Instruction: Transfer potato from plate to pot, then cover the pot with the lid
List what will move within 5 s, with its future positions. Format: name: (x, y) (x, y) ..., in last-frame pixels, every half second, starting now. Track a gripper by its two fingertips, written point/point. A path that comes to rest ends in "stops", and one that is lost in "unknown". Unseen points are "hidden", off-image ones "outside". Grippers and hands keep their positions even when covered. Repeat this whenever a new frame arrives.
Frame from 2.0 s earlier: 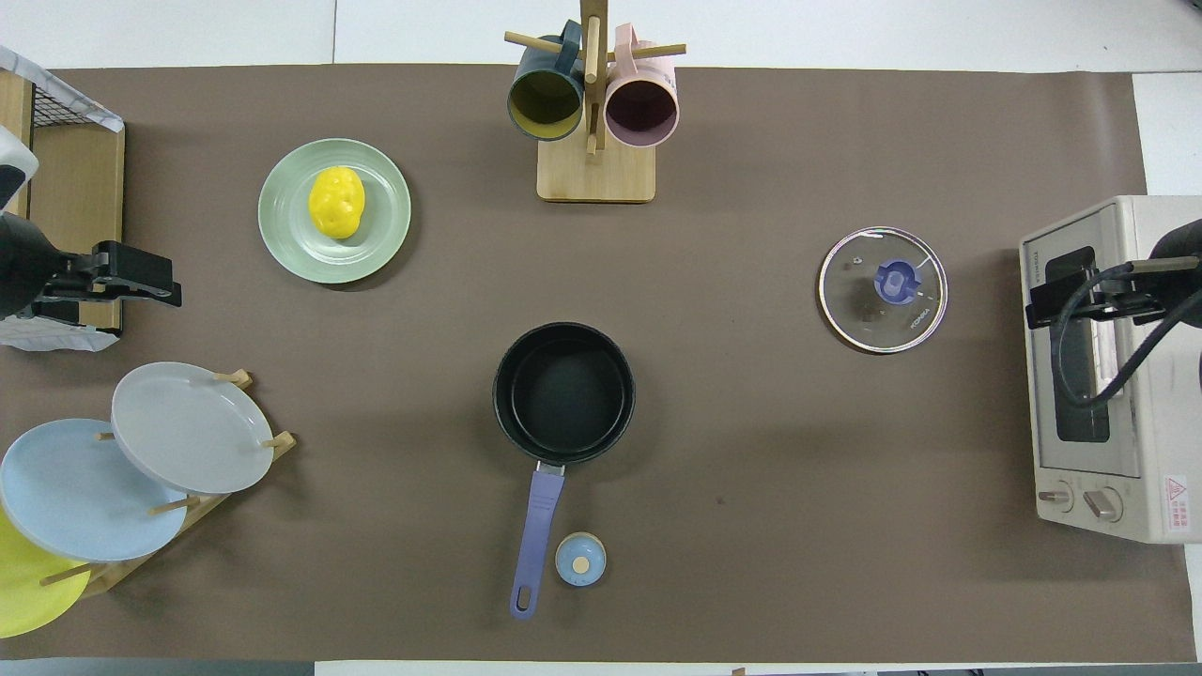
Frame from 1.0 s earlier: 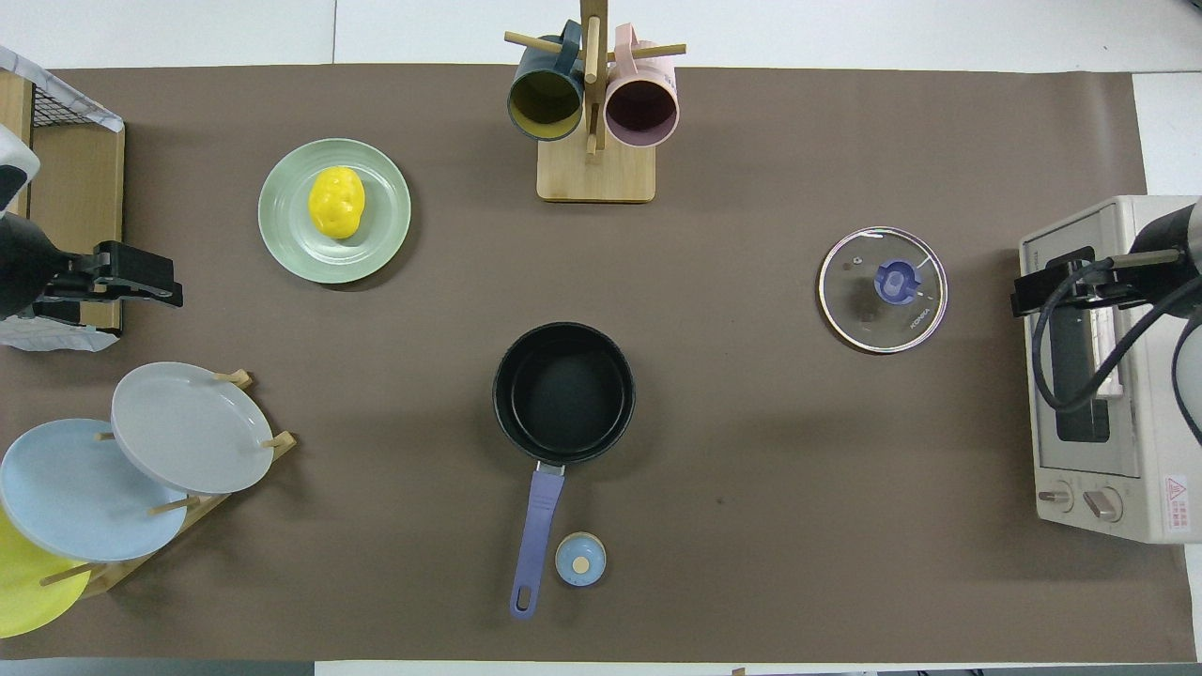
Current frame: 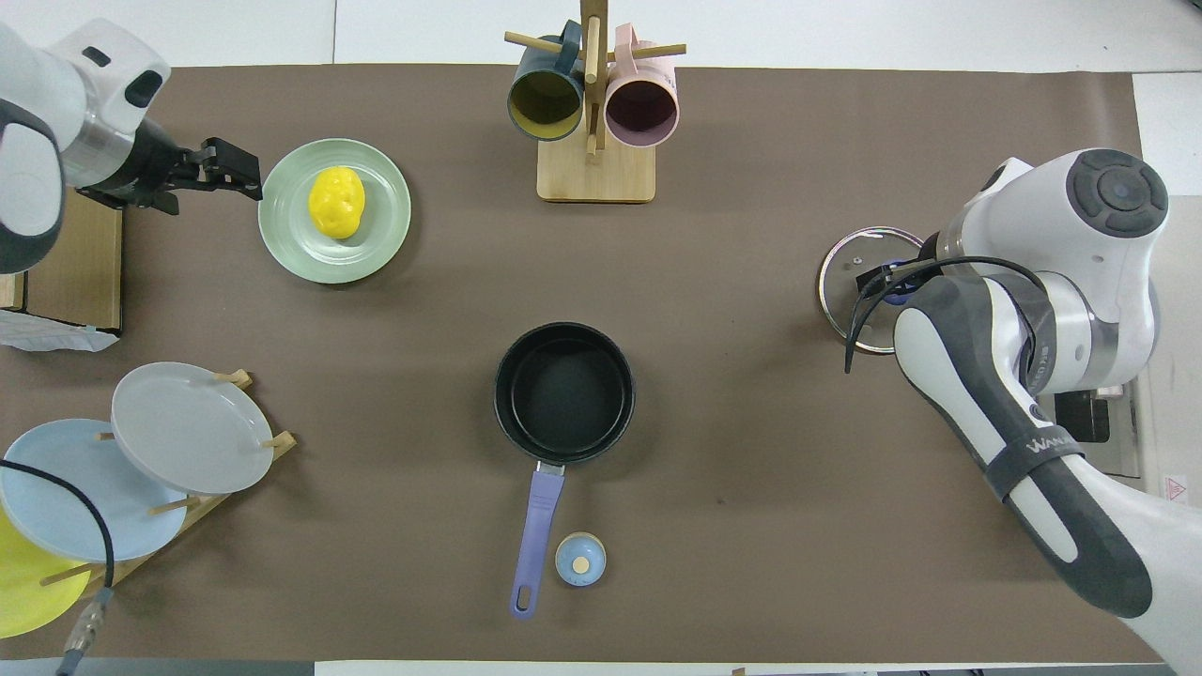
yellow potato: (336, 201) (336, 201) (336, 201) (336, 201) (335, 200) (330, 199) (375, 250) (523, 362) (554, 403) (566, 410) (569, 417)
glass lid with blue knob: (883, 289) (883, 289) (883, 289) (883, 289) (892, 287) (926, 269) (948, 271) stops
robot's left gripper: (252, 189)/(173, 203) (310, 189)/(242, 196) (342, 188)/(276, 193) (362, 198)/(298, 201) (362, 199)/(300, 201) (343, 185)/(298, 190) (418, 251)/(364, 263) (559, 367)/(508, 375) (574, 391)/(525, 399) (587, 402)/(541, 408) (593, 408)/(547, 414)
robot's right gripper: (938, 281)/(869, 293) (930, 274)/(864, 287) (927, 275)/(862, 288) (915, 277)/(870, 287) (918, 271)/(872, 284) (979, 246)/(922, 263) stops

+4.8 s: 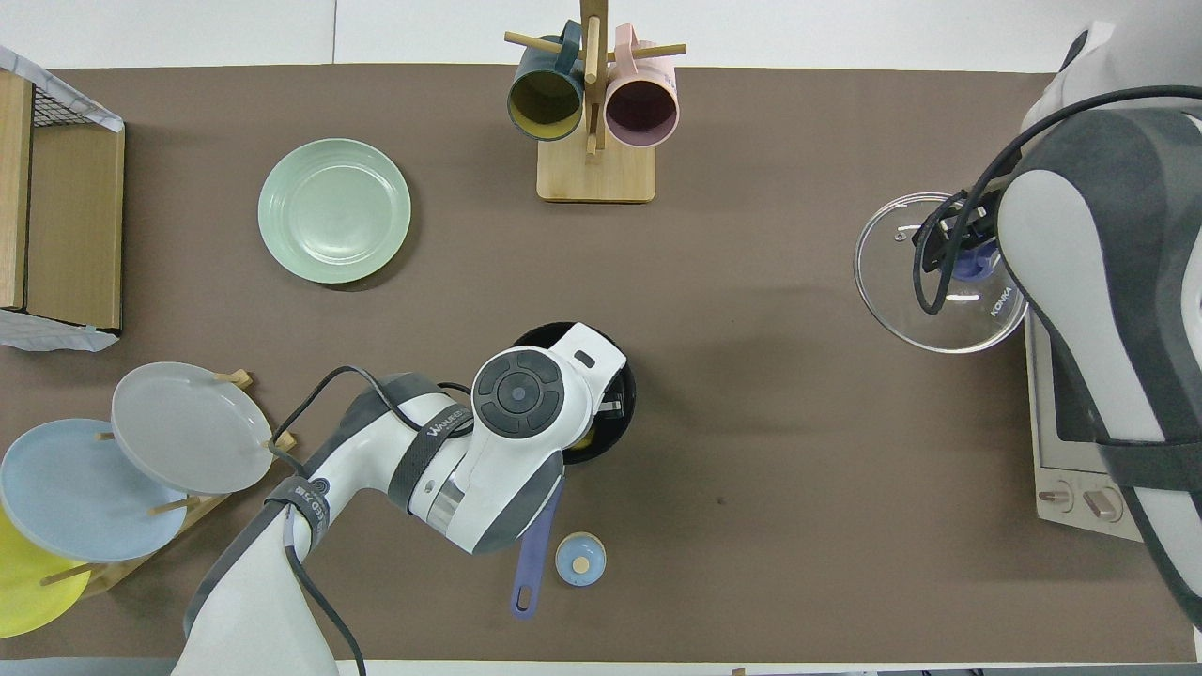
glass lid with blue knob: (941, 272) (940, 272) (919, 269) (703, 330) (579, 377) (569, 391) (565, 391) stops
robot's left gripper: (594, 409)/(549, 415) (599, 404)/(539, 411) (518, 318)/(439, 337) (224, 259)/(133, 275) (155, 292)/(54, 302) (167, 303)/(67, 311) (182, 299)/(85, 306) stops
robot's right gripper: (984, 243)/(925, 263) (983, 243)/(925, 263) (964, 241)/(906, 261) (694, 293)/(634, 313) (613, 347)/(560, 365) (597, 386)/(546, 404) (587, 391)/(538, 410) (584, 380)/(537, 401) (584, 378)/(536, 398) (590, 375)/(535, 397) (637, 336)/(562, 358)

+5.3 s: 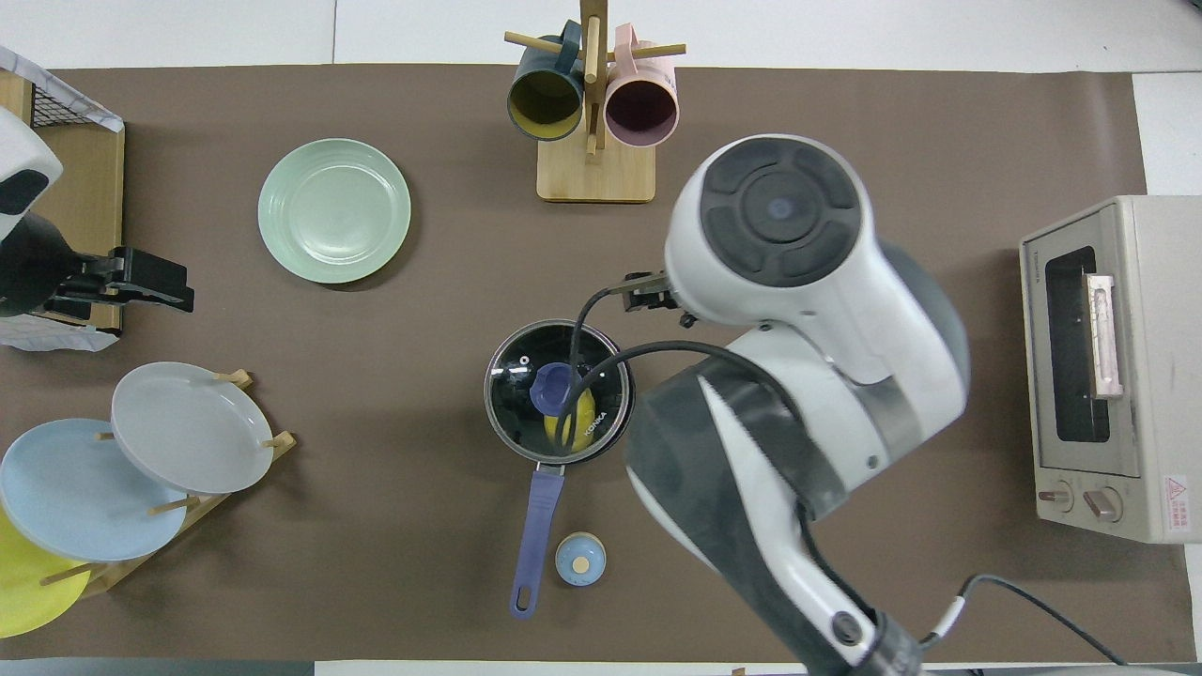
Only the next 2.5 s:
robot's right gripper: (756, 283)/(666, 296) (955, 294)/(854, 304) (1059, 297)/(956, 304) (1104, 300)/(1002, 296) (1089, 300)/(987, 299) (1099, 297)/(997, 294)

